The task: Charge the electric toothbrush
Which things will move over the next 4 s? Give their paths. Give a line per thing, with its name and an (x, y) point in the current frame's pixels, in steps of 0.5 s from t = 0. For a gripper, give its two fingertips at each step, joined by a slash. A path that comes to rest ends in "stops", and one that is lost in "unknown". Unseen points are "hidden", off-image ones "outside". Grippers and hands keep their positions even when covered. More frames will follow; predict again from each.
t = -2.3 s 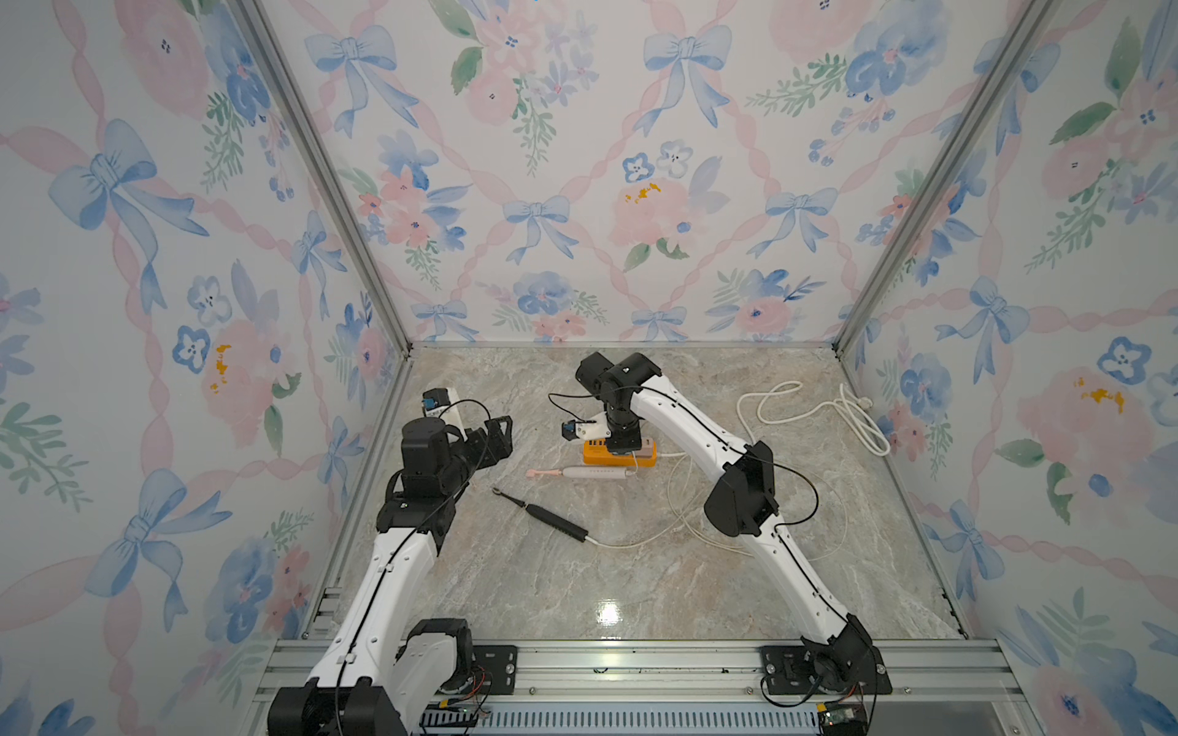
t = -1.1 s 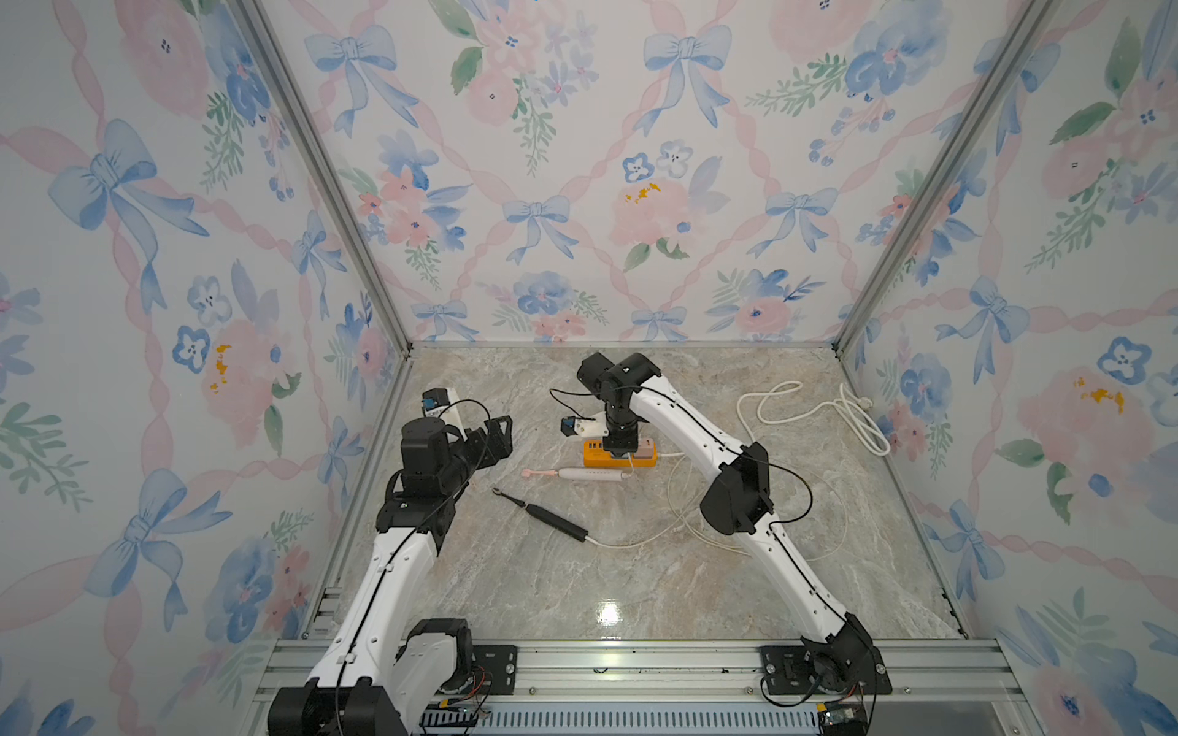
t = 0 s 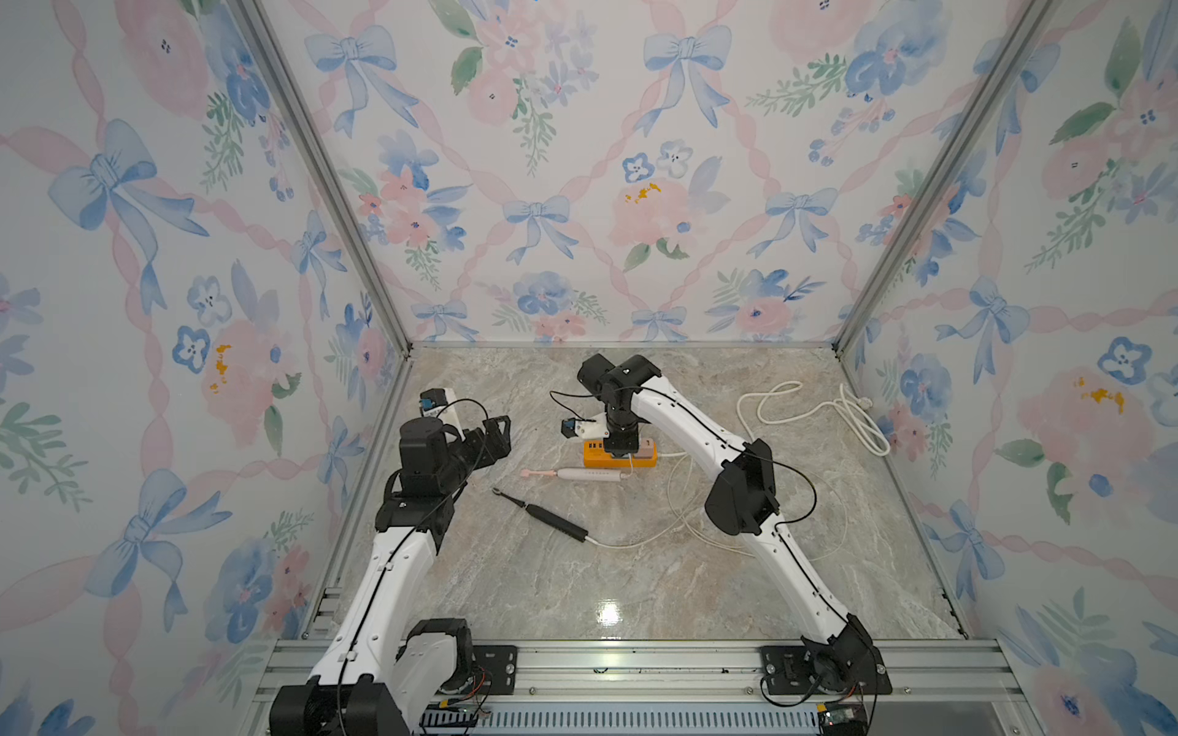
pink electric toothbrush: (580, 475) (580, 475) (580, 475) (581, 476) (582, 463) (650, 517) (675, 581) stops
orange power strip: (620, 454) (620, 454) (620, 454) (619, 454) (623, 463) (687, 497) (690, 521) stops
teal charger plug: hidden hidden hidden hidden (630, 453) (697, 480) (703, 510) stops
pink charger plug: (648, 443) (648, 443) (648, 443) (646, 443) (652, 449) (713, 468) (716, 491) stops
robot's left gripper: (471, 432)/(507, 420) (468, 432)/(505, 419) (465, 433)/(502, 419) (462, 434)/(499, 420) (463, 438)/(501, 423) (482, 451)/(527, 444) (493, 444)/(539, 442) (444, 450)/(492, 443) (459, 449)/(505, 447)
robot's right gripper: (619, 457)/(619, 448) (619, 457)/(619, 447) (619, 458)/(618, 448) (622, 457)/(621, 438) (607, 439)/(613, 397) (659, 420)/(690, 387) (634, 442)/(665, 417) (775, 438)/(821, 449) (759, 454)/(805, 458)

